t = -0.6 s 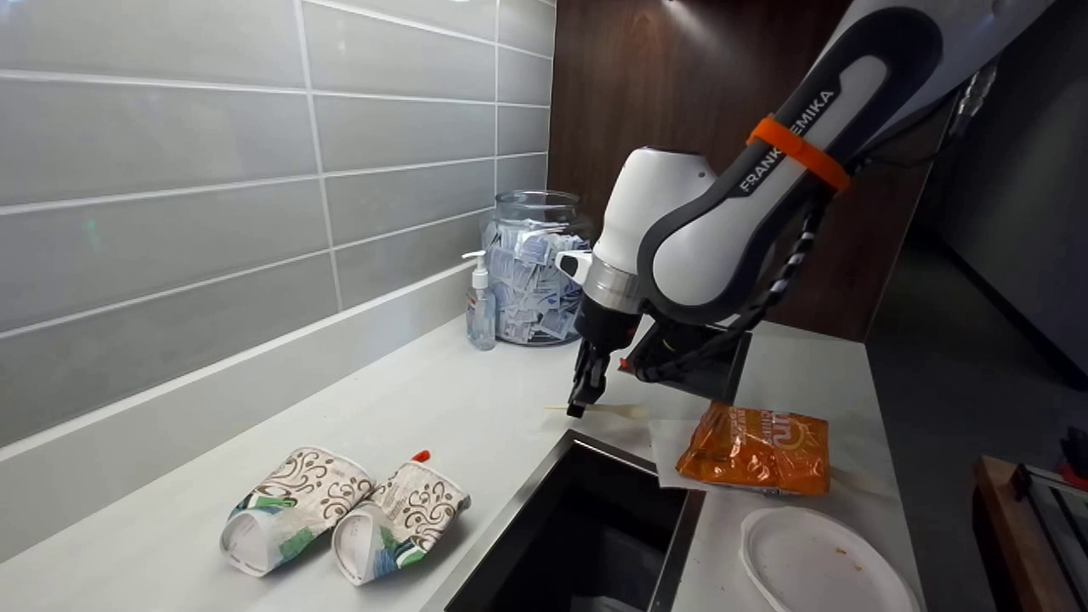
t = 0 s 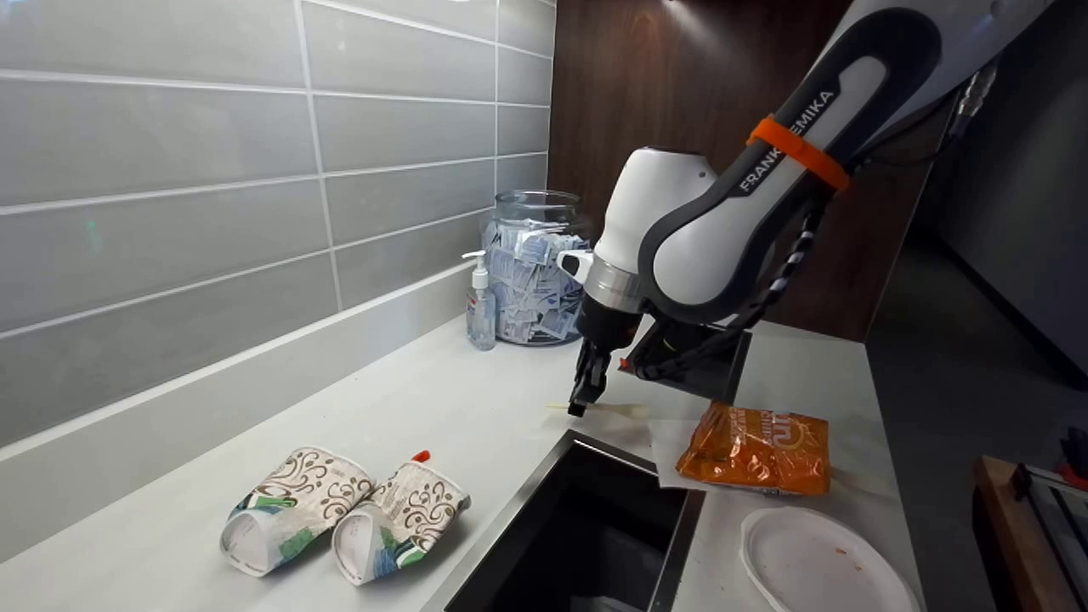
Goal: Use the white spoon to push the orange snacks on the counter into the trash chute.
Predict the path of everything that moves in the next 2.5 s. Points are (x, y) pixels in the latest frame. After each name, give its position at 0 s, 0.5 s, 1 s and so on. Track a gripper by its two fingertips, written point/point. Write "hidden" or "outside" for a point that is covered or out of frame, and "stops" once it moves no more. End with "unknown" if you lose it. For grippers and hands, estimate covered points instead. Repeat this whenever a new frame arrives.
gripper: (576, 407)/(575, 413) (577, 396)/(576, 421) (581, 385)/(576, 423) (600, 376)/(593, 411) (641, 377)/(641, 413) (687, 359)/(694, 395)

